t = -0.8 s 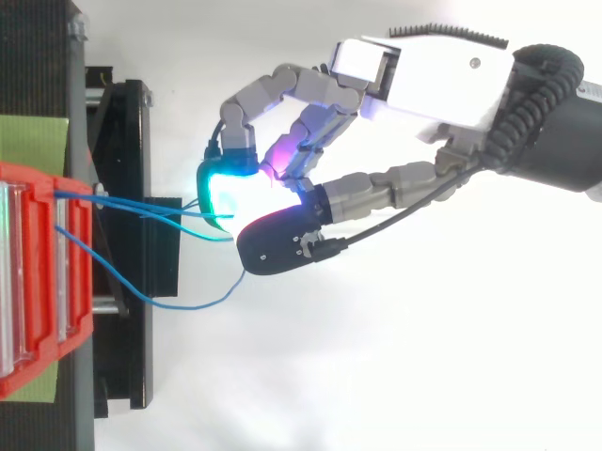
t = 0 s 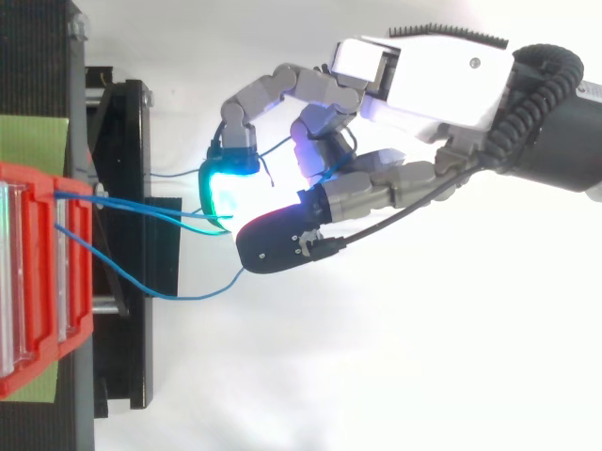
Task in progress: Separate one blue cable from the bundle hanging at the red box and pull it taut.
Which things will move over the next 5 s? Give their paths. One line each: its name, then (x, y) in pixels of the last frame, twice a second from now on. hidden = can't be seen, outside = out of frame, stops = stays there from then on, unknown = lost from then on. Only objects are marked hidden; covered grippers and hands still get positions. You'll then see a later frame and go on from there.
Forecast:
long blue cable: (226, 288) (232, 294) (235, 298) stops
blue cable: (167, 219) (166, 227) stops
robot's hand: (334, 200) (336, 187) stops

